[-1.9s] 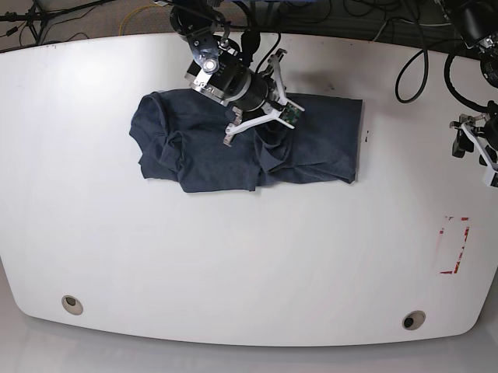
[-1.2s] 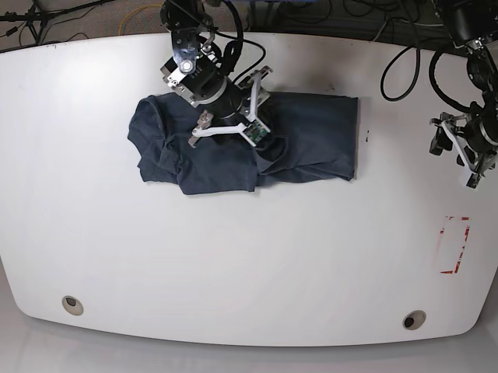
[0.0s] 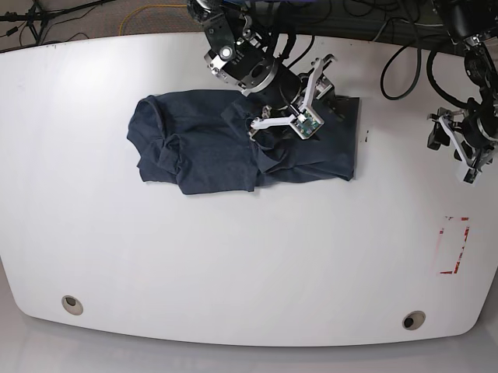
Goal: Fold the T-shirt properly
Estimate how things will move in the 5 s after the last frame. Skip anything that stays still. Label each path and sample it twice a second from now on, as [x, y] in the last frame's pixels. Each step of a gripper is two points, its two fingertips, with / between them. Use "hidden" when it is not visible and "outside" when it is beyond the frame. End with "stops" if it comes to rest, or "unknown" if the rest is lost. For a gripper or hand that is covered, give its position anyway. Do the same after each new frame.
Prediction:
robot's left gripper: [453, 163]/[431, 154] [453, 164]/[431, 154] [453, 164]/[431, 155] [453, 162]/[431, 153] [451, 161]/[428, 151] [427, 162]/[405, 149] [377, 178]/[354, 164] [343, 169]/[320, 153] [346, 162]/[326, 149] [336, 149]/[330, 145] [342, 155]/[336, 151]
robot's right gripper: [337, 120]/[317, 138] [323, 113]/[304, 128] [318, 104]/[300, 119] [284, 119]/[264, 131] [246, 136]/[224, 146] [215, 143]/[192, 150] [173, 170]/[149, 172] [131, 184]/[109, 184] [119, 174]/[101, 172] [116, 168]/[102, 165] [133, 153]/[118, 144]

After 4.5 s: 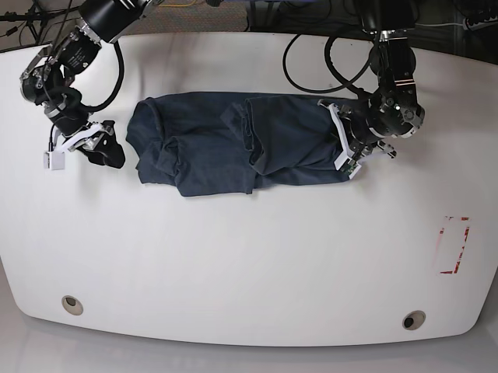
dark blue T-shirt: [241, 142] [246, 144] [251, 147] [255, 148] [256, 149] [250, 146] [240, 145] [246, 158] [251, 169] stops
robot's left gripper: [336, 149]/[330, 145] [342, 155]/[336, 151] [352, 158]/[347, 155] [354, 158]/[348, 154] [354, 158]/[349, 154] [348, 158]/[343, 154] [330, 159]/[325, 155] [304, 169]/[298, 165] [295, 170]/[289, 166] stops
robot's right gripper: [116, 168]/[102, 165] [133, 153]/[118, 144] [153, 158]/[137, 150] [183, 165]/[166, 159] [194, 168]/[184, 164] [168, 169]/[167, 169] [167, 176]/[165, 175] [210, 177]/[208, 177] [243, 198]/[241, 198] [263, 195]/[260, 195] [284, 189]/[277, 191]

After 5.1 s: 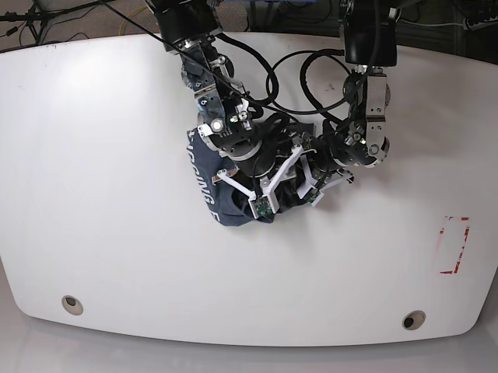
dark blue T-shirt: [251, 170] [253, 168] [256, 166] [258, 166] [258, 166] [258, 166] [259, 166] [266, 166] [272, 165] stops
robot's left gripper: [294, 170]/[288, 167] [296, 173]/[284, 165] [307, 174]/[294, 168] [348, 211]/[333, 207] [471, 217]/[457, 218] [487, 185]/[473, 185] [480, 176]/[467, 176] [474, 175]/[461, 174] [424, 167]/[410, 163] [396, 160]/[382, 155] [386, 189]/[372, 182]
robot's right gripper: [290, 192]/[277, 195] [296, 191]/[268, 198] [298, 197]/[268, 207] [279, 200]/[248, 208] [303, 186]/[274, 200] [297, 190]/[270, 203] [298, 187]/[296, 188] [327, 202]/[325, 203] [336, 195]/[334, 196] [361, 197]/[327, 218] [317, 182]/[279, 202]

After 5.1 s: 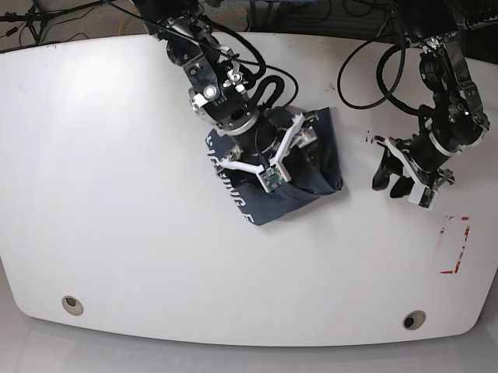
dark blue T-shirt: [273, 165] [273, 165] [274, 164] [268, 165] [258, 166] [257, 159] [260, 154] [258, 151] [260, 150] [266, 152] [269, 153]
robot's left gripper: [391, 200]/[376, 194] [349, 200]/[335, 192] [296, 155]/[288, 149] [289, 148]/[281, 143] [309, 174]/[301, 170] [322, 218]/[314, 214] [318, 210]/[310, 204] [291, 149]/[283, 142] [302, 168]/[294, 163] [324, 190]/[316, 184] [345, 218]/[321, 207]
robot's right gripper: [314, 170]/[275, 189] [241, 197]/[231, 201] [252, 221]/[246, 223] [250, 213]/[245, 216] [216, 196]/[211, 198] [214, 166]/[207, 167] [210, 182]/[204, 184] [202, 171]/[196, 173] [220, 135]/[214, 137] [228, 151]/[211, 156] [243, 192]/[208, 201]

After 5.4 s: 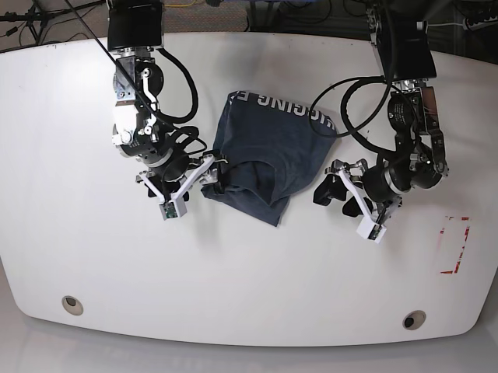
dark blue T-shirt: [269, 153] [269, 153] [269, 153] [269, 153] [268, 153] [270, 154] [272, 163] [272, 181] [261, 191] [256, 195] [254, 197]
robot's left gripper: [344, 218]/[320, 209] [321, 232]/[296, 224] [297, 212]/[275, 206] [285, 208]/[266, 201] [272, 203]/[268, 201] [289, 203]/[286, 202] [304, 217]/[300, 216] [296, 255]/[292, 253] [287, 261]/[283, 259] [277, 272]/[273, 271] [268, 266]/[258, 264]
robot's right gripper: [222, 195]/[191, 200] [228, 183]/[213, 186] [234, 190]/[208, 192] [235, 184]/[210, 185] [223, 185]/[220, 185] [223, 193]/[221, 193] [224, 201]/[222, 202] [222, 214]/[220, 214] [210, 228]/[208, 229] [202, 236]/[200, 237] [199, 234]/[183, 234]

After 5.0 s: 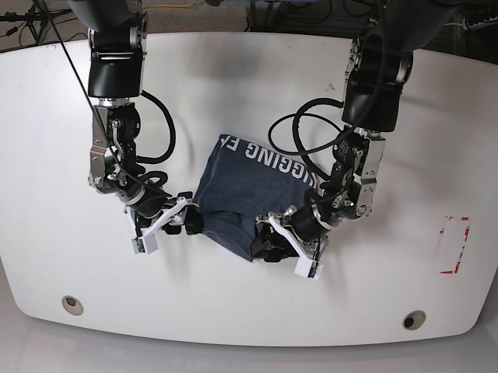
robot's left gripper: [268, 266]/[258, 264] [283, 274]/[265, 267] [317, 260]/[298, 249] [314, 213]/[296, 203] [331, 200]/[313, 191] [334, 195]/[317, 188] [313, 194]/[301, 190] [311, 193]/[306, 191] [338, 198]/[333, 196] [326, 204]/[317, 199] [280, 222]/[267, 213]
robot's right gripper: [199, 234]/[183, 234] [198, 235]/[169, 241] [211, 210]/[193, 215] [229, 201]/[224, 202] [246, 190]/[241, 192] [253, 183]/[248, 185] [252, 178]/[248, 180] [246, 178]/[242, 180] [238, 179]/[234, 181] [246, 183]/[242, 186] [226, 217]/[222, 219]

